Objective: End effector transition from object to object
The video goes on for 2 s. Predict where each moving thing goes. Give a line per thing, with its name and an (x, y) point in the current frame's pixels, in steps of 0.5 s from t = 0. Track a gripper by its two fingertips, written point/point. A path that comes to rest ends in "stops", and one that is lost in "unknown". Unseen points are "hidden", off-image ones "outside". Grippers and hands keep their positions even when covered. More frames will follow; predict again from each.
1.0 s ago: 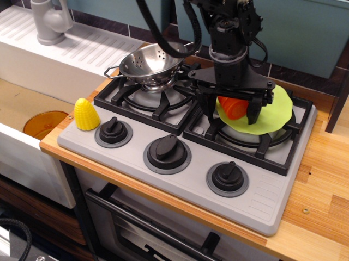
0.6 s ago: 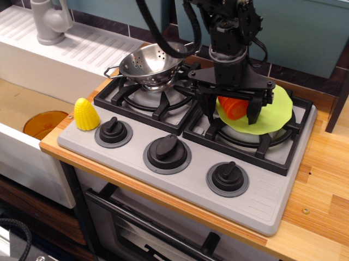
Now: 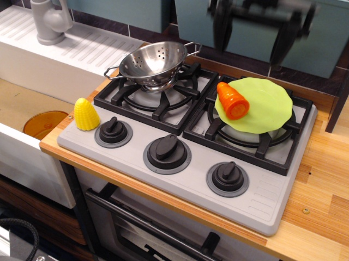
black robot gripper: (220, 51)/(275, 65) (185, 37)/(233, 54) (112, 70)/(153, 85) (78, 95)/(115, 111) (64, 97)/(97, 115)

